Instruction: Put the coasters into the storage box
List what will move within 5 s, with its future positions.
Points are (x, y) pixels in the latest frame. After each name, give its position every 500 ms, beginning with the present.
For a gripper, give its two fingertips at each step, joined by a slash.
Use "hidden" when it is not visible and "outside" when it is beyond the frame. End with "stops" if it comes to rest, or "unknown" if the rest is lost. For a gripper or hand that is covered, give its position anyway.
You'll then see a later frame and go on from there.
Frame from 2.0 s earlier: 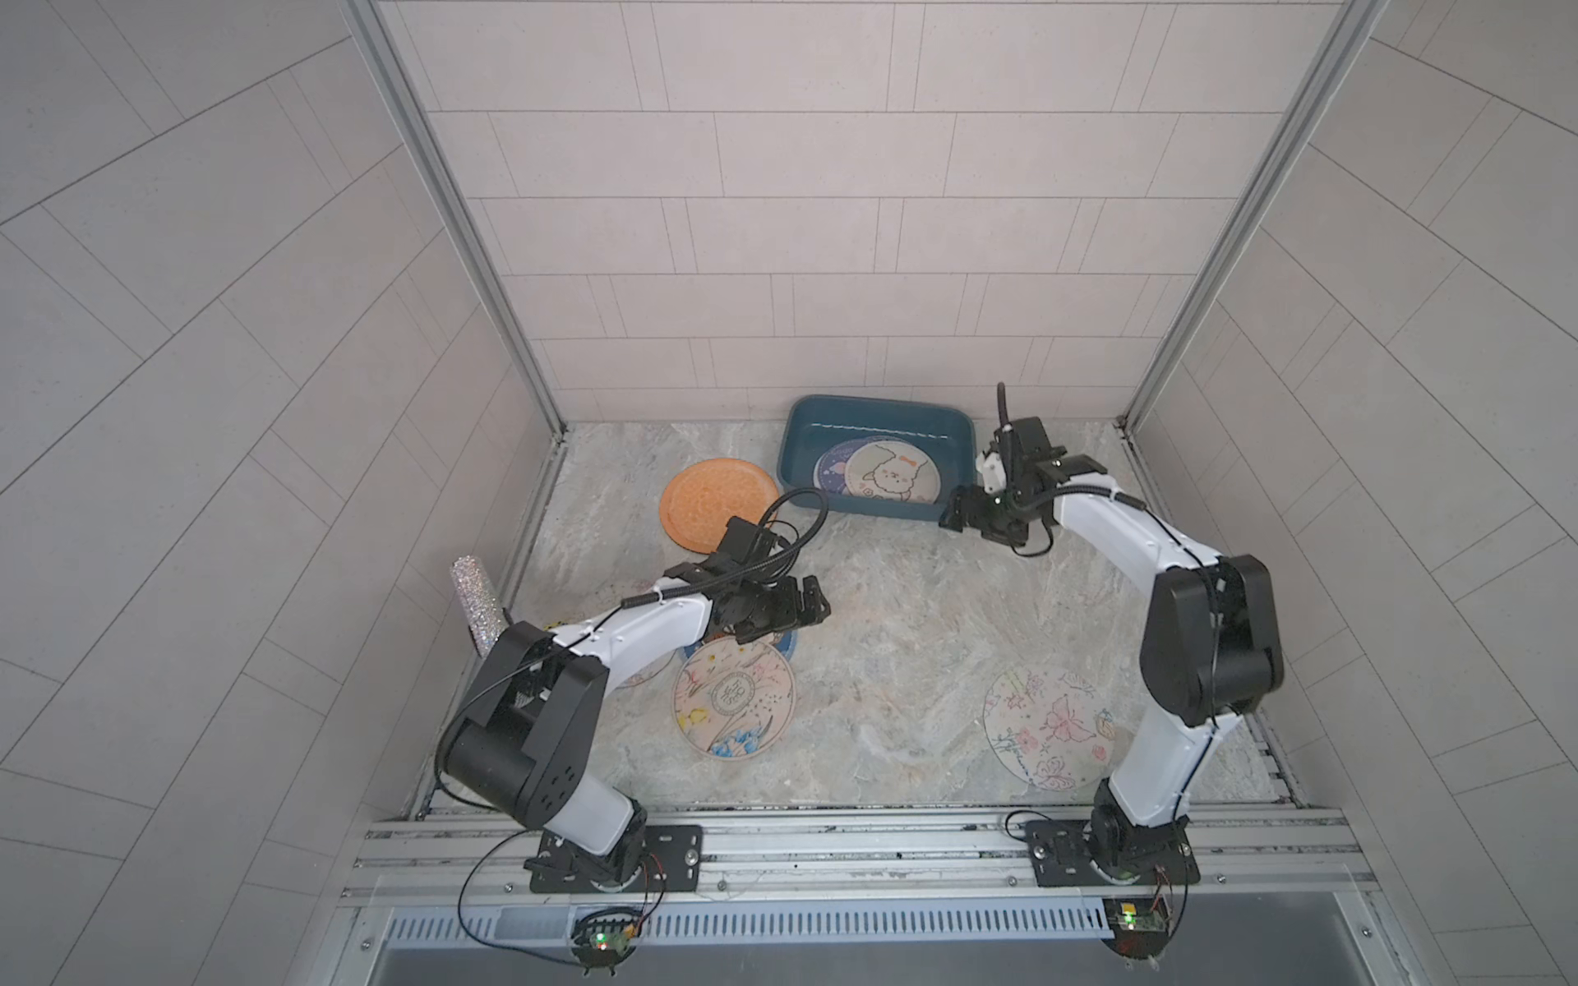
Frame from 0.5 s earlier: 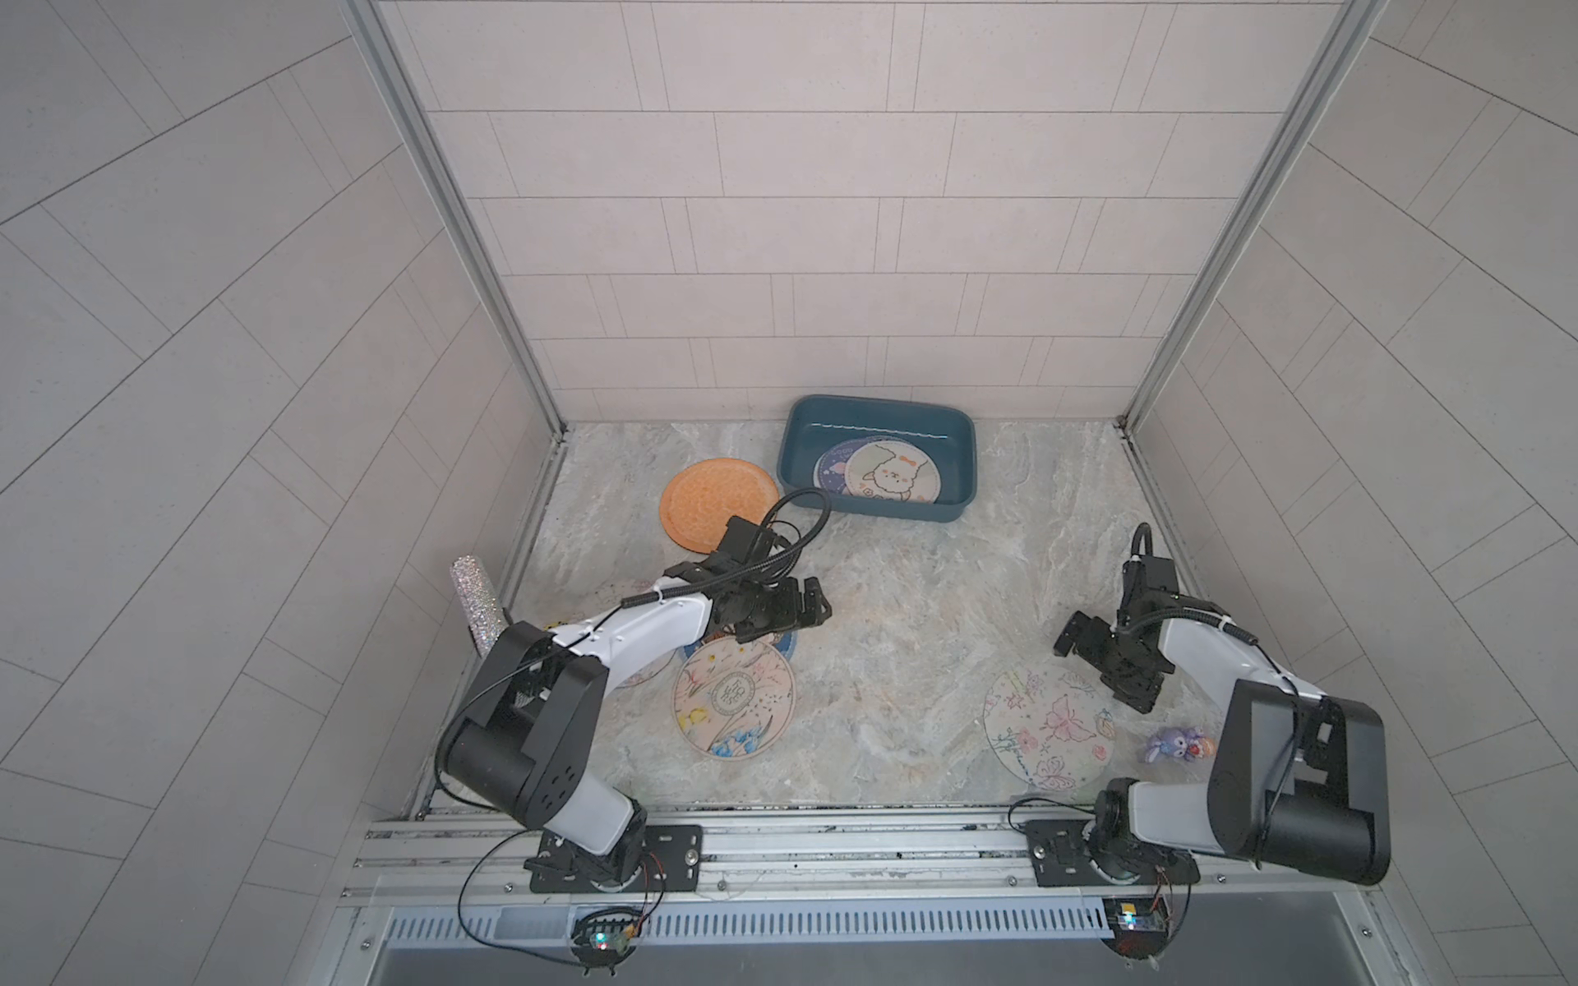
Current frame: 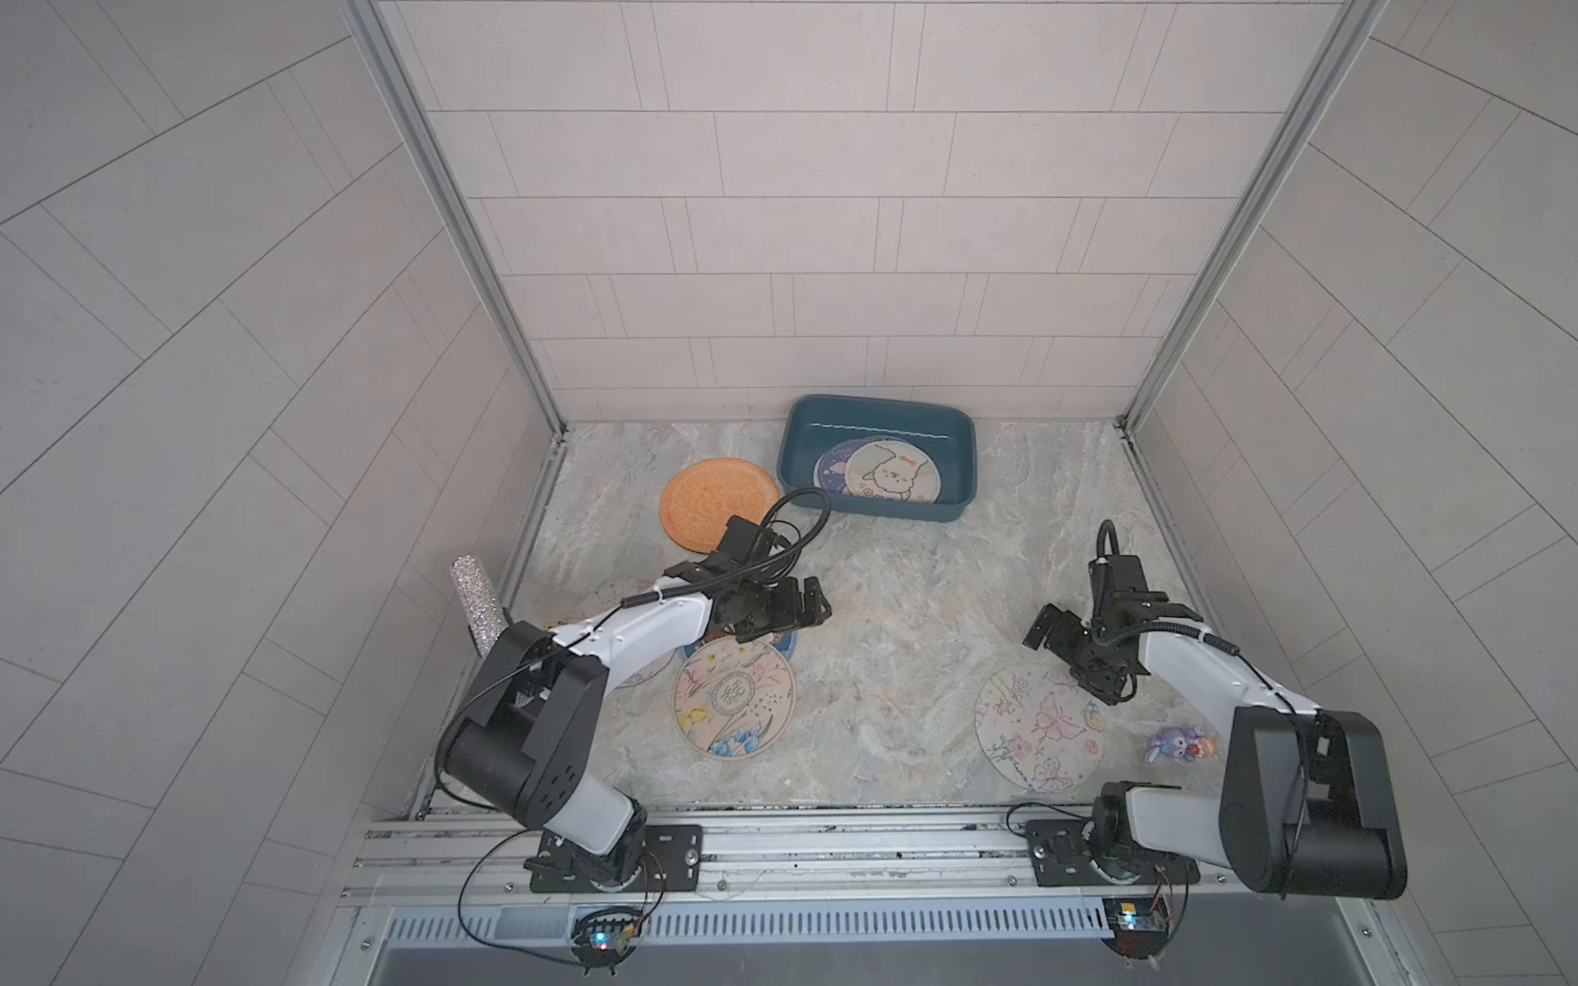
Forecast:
white coaster with pink doodles: (1038, 727) (1026, 730) (1026, 730) (1026, 730) (974, 724) (920, 721) (883, 722) (883, 722) (883, 722) (885, 724) (893, 689)
left gripper: (826, 614)/(816, 582) (826, 614)/(816, 582) (826, 614)/(816, 582) (826, 614)/(816, 582) (832, 618)/(821, 586) (839, 635)/(828, 602) (846, 676)/(840, 642) (847, 703)/(845, 668) (850, 703)/(850, 668) (852, 704)/(852, 671) (843, 682)/(841, 648)
right gripper: (1026, 643)/(1048, 606) (999, 636)/(1021, 601) (1048, 690)/(1075, 656) (1038, 690)/(1065, 656) (988, 677)/(1015, 645) (933, 666)/(960, 635) (896, 677)/(919, 640) (909, 707)/(924, 665) (911, 710)/(927, 669) (919, 714)/(931, 685) (926, 684)/(934, 667)

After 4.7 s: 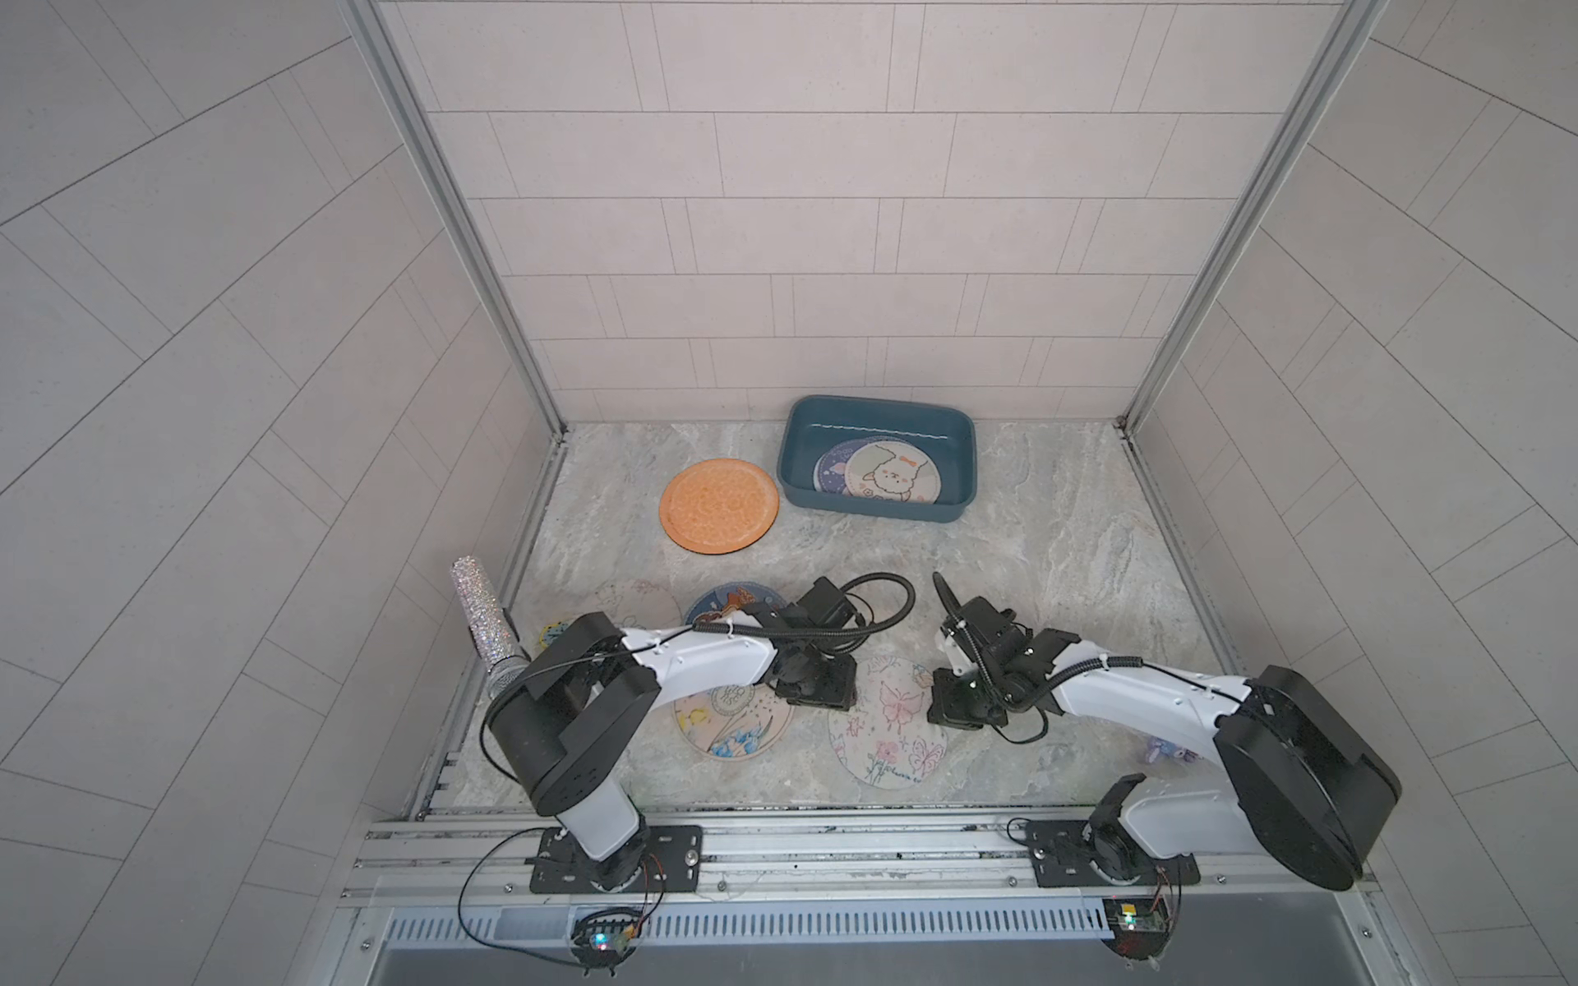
white coaster with pink doodles: (888, 725) (897, 659) (898, 541) (860, 455) (863, 448) (881, 468) stops
beige patterned coaster: (732, 695) (732, 695) (732, 695) (732, 695) (732, 695) (732, 695) (732, 695) (733, 695) (741, 693) (760, 690) (767, 690)
left gripper: (853, 705)/(853, 673) (834, 662)/(830, 626) (812, 651)/(805, 614) (791, 654)/(784, 615) (779, 656)/(772, 616) (765, 659)/(758, 620) (742, 676)/(734, 639) (738, 683)/(731, 646) (746, 681)/(741, 641) (767, 683)/(762, 641) (773, 688)/(768, 646)
right gripper: (927, 717)/(934, 698) (925, 655)/(934, 641) (916, 541)/(925, 530) (875, 453)/(885, 443) (884, 447)/(894, 437) (900, 461)/(917, 441) (898, 469)/(918, 439) (876, 520)/(896, 488) (854, 598)/(869, 562) (835, 640)/(847, 603) (816, 667)/(825, 630)

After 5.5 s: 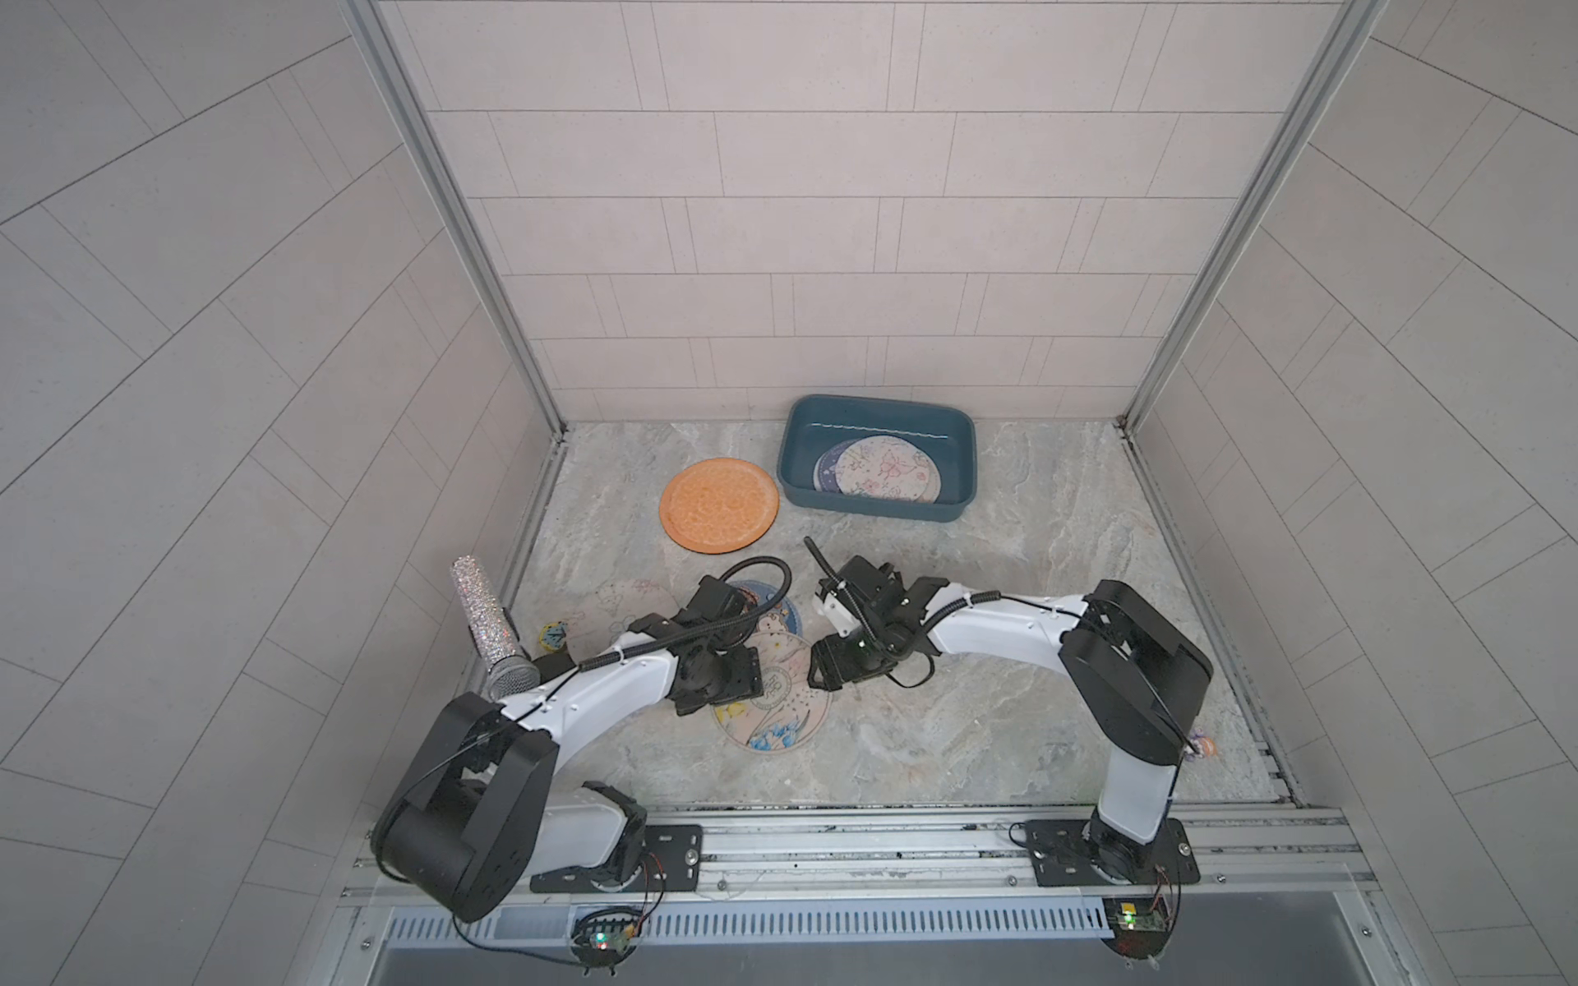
beige patterned coaster: (769, 690) (772, 690) (772, 691) (775, 673) (779, 591) (832, 511) (891, 444) (891, 453) (884, 466) stops
left gripper: (762, 693)/(757, 653) (759, 690)/(754, 661) (753, 693)/(752, 673) (755, 675)/(755, 662) (777, 599)/(777, 585) (825, 513)/(825, 498) (879, 448)/(877, 435) (874, 458)/(870, 446) (868, 465)/(863, 443) (860, 460)/(859, 433) (804, 517)/(801, 486)
right gripper: (809, 683)/(816, 646) (801, 680)/(809, 648) (802, 680)/(810, 648) (815, 674)/(827, 641) (857, 659)/(875, 625) (873, 650)/(895, 617) (881, 640)/(905, 606) (883, 634)/(909, 600) stops

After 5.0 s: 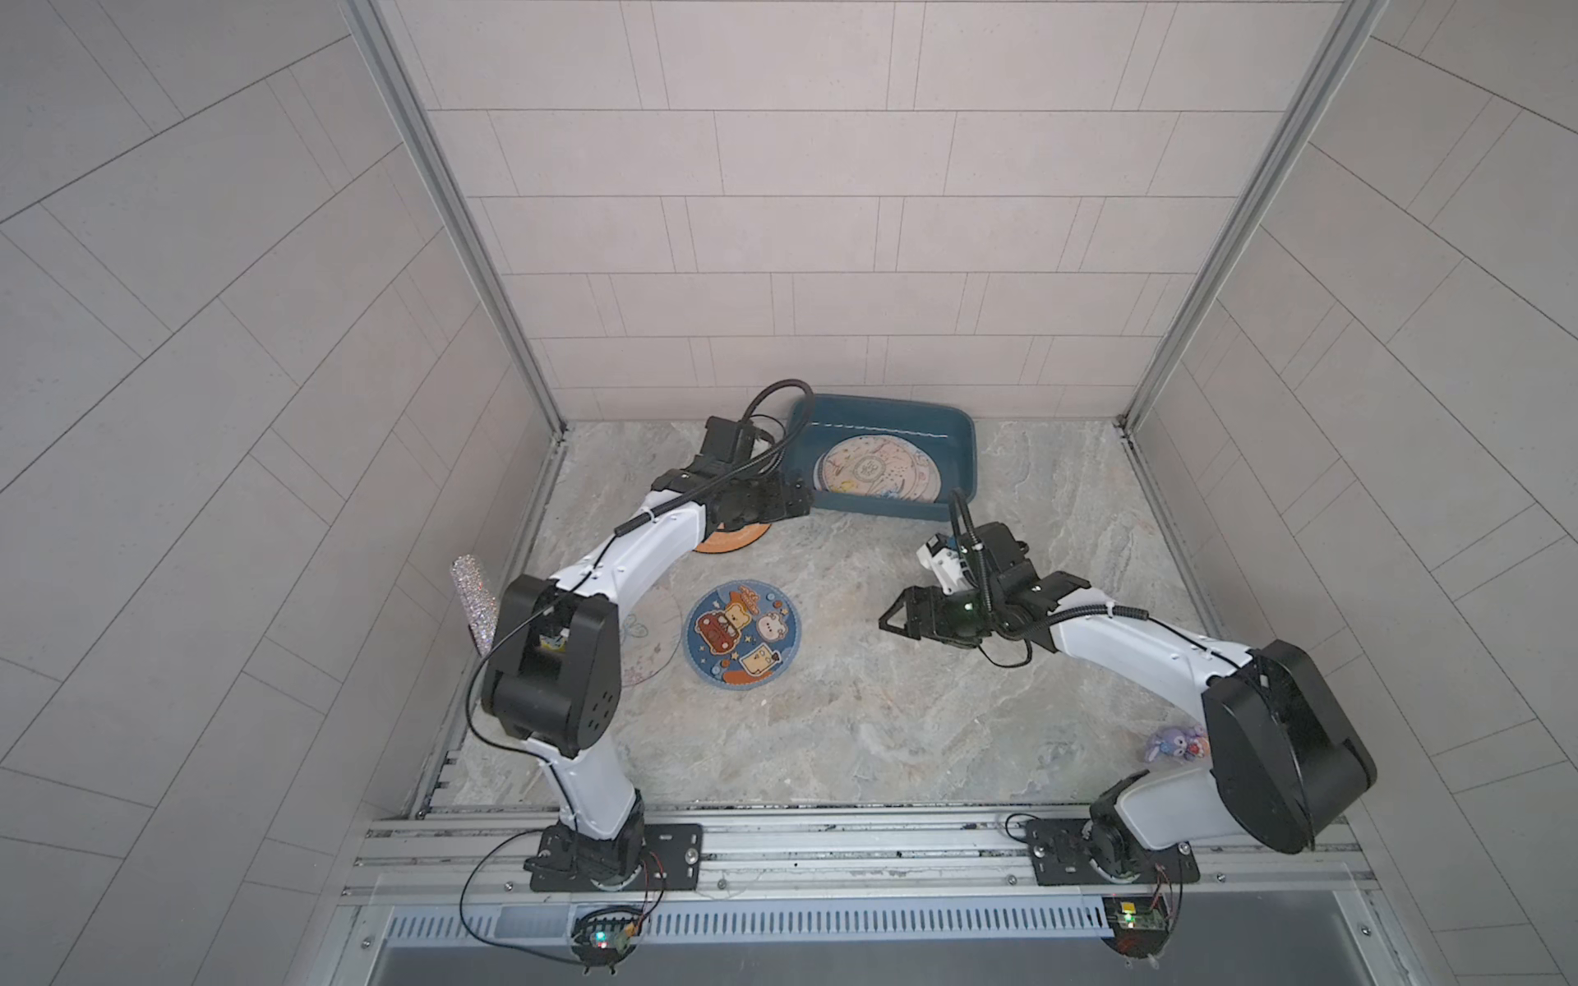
blue cartoon coaster: (742, 634) (742, 634) (742, 634) (742, 634) (751, 637) (769, 645) (786, 652) (803, 658) stops
left gripper: (809, 513)/(806, 483) (742, 569)/(735, 532) (732, 592)/(730, 557) (736, 595)/(733, 560) (746, 605)/(745, 570) (764, 621)/(763, 585) (773, 638)/(773, 601) (776, 655)/(774, 618) (780, 651)/(777, 619) (783, 651)/(781, 622) (779, 651)/(777, 632)
right gripper: (878, 626)/(905, 592) (873, 634)/(897, 597) (865, 636)/(888, 599) (862, 636)/(886, 599) (860, 636)/(884, 599) (860, 636)/(883, 599) (856, 643)/(873, 606) (846, 657)/(854, 620) stops

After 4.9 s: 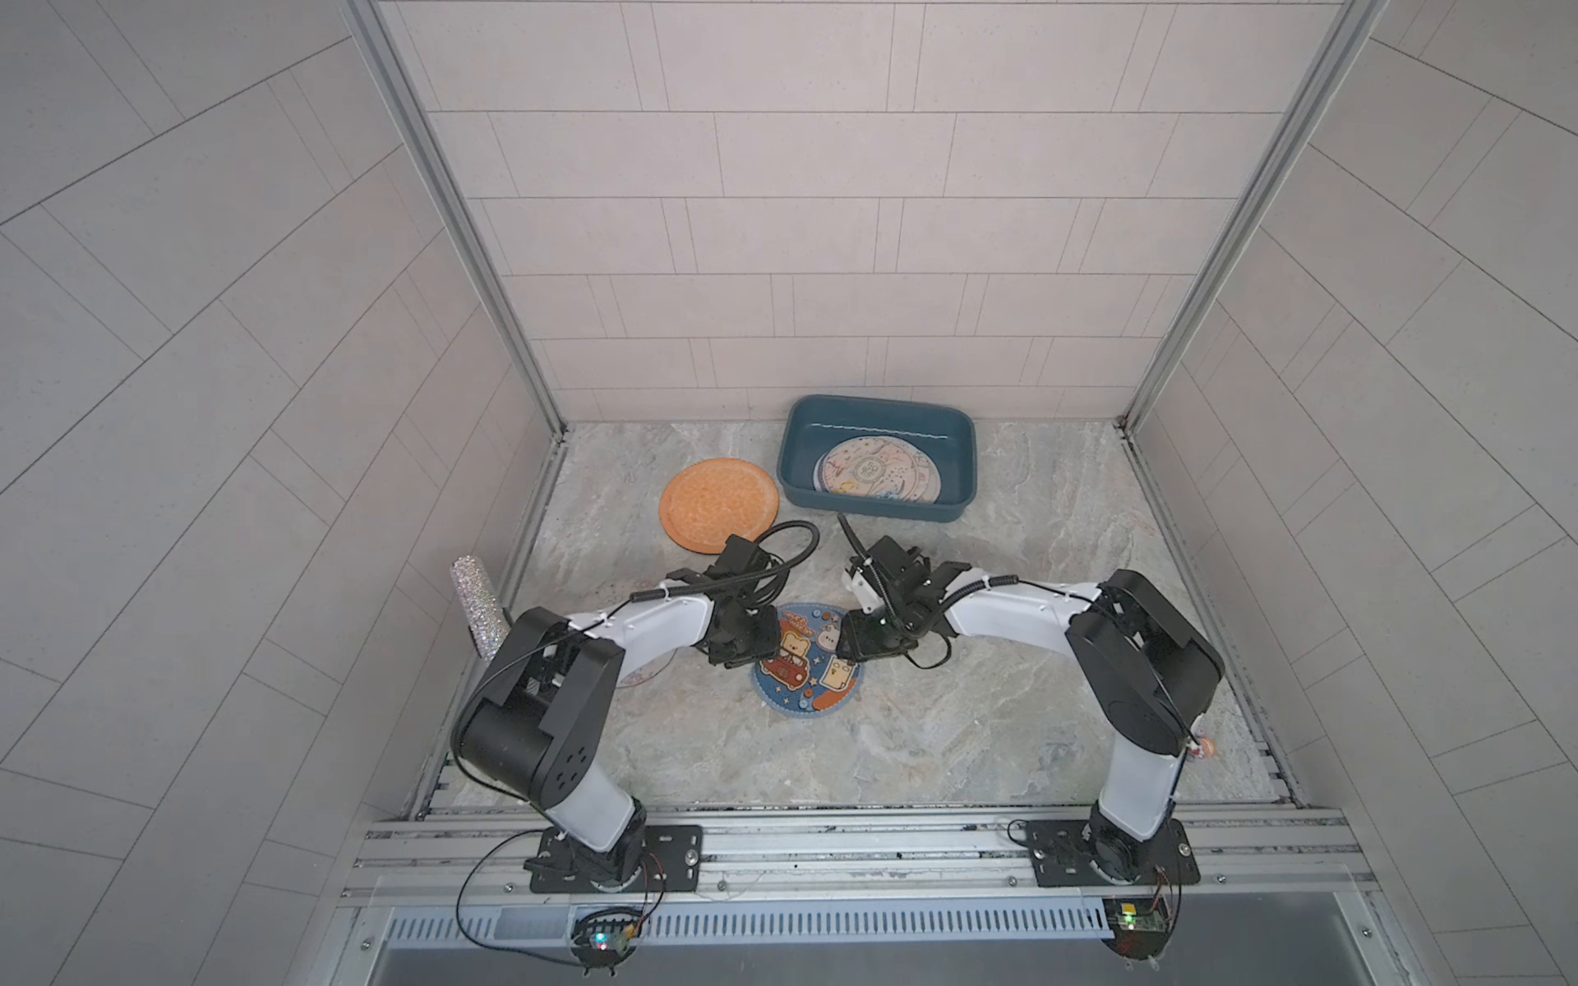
blue cartoon coaster: (806, 658) (809, 658) (809, 587) (831, 515) (880, 454) (899, 454) (878, 462) stops
left gripper: (779, 651)/(777, 631) (777, 651)/(777, 641) (797, 581)/(797, 570) (828, 511)/(827, 499) (874, 451)/(871, 441) (876, 454)/(874, 444) (863, 458)/(861, 436) (851, 429)/(846, 398) (756, 427)/(749, 393) (727, 454)/(720, 422) (725, 458)/(718, 429)
right gripper: (836, 656)/(843, 621) (831, 653)/(841, 621) (849, 658)/(862, 624) (865, 660)/(881, 625) (878, 654)/(895, 620) stops

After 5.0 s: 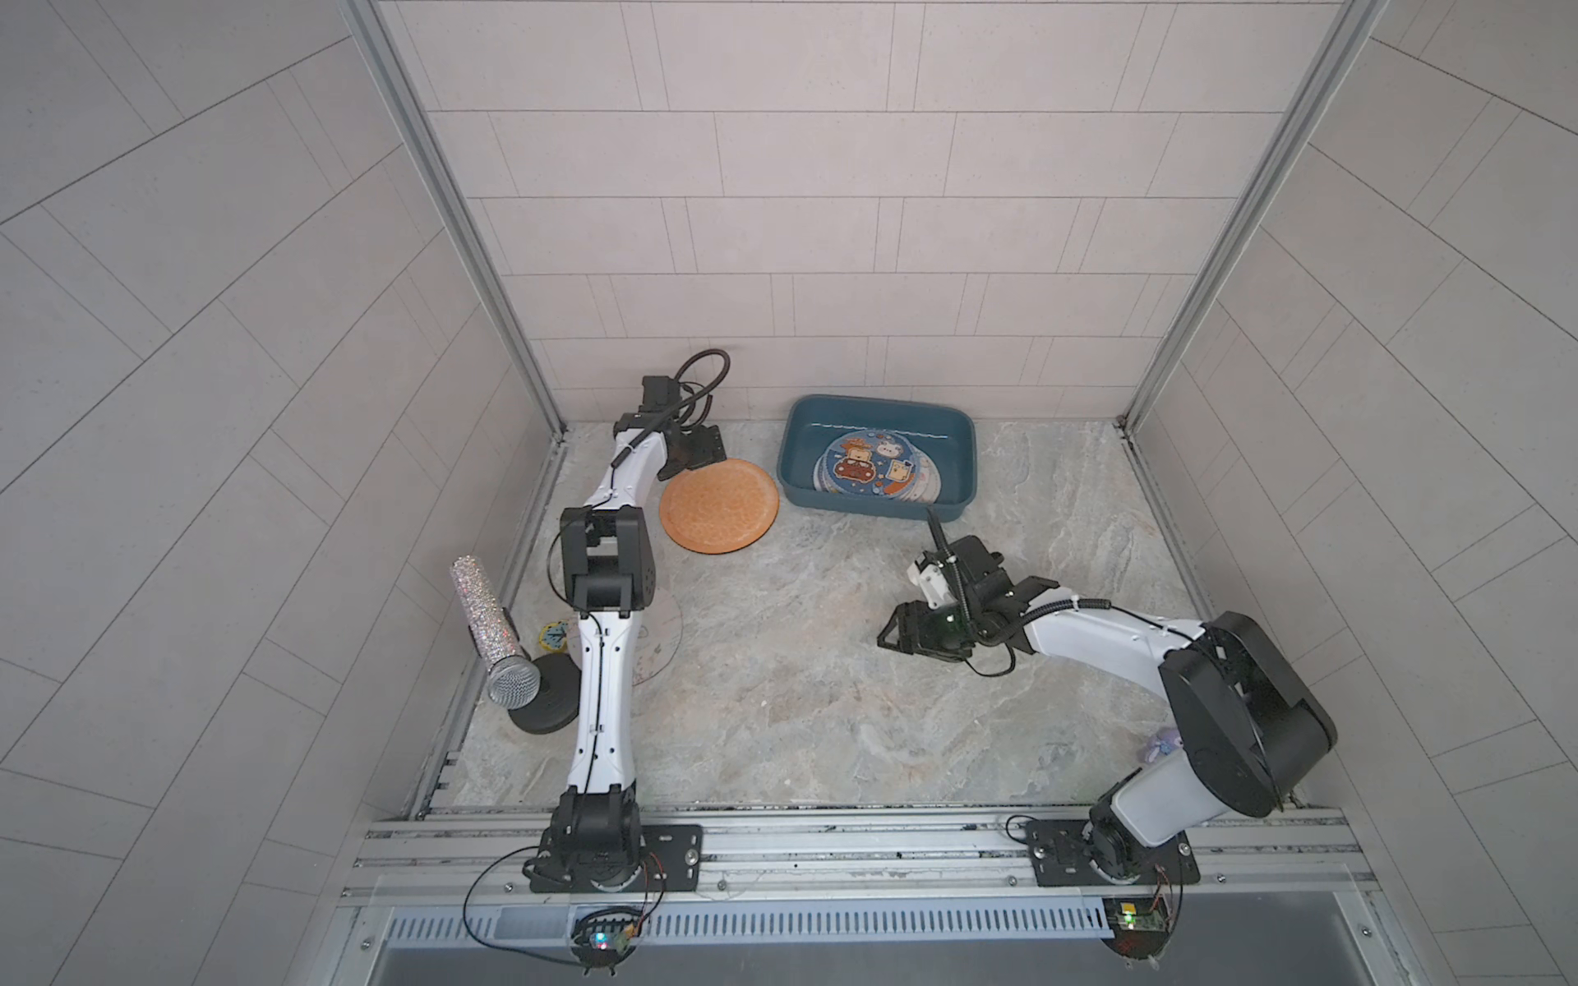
orange round coaster: (718, 505) (724, 508) (737, 518) (760, 536) (774, 547) (774, 547) (790, 552) (847, 563) stops
left gripper: (725, 458)/(718, 429) (728, 465)/(722, 434) (735, 481)/(731, 448) (747, 511)/(747, 478) (753, 502)/(754, 469) (766, 494)/(763, 462) (785, 518)/(783, 485) (816, 569)/(817, 532) (814, 568)/(811, 531) stops
right gripper: (878, 643)/(897, 609) (876, 643)/(896, 609) (876, 642)/(896, 608) (877, 638)/(897, 605) (878, 636)/(897, 604) (881, 635)/(901, 601) (886, 633)/(908, 599) (896, 623)/(917, 588) (913, 587)/(930, 553) (891, 578)/(906, 546) (870, 569)/(883, 539)

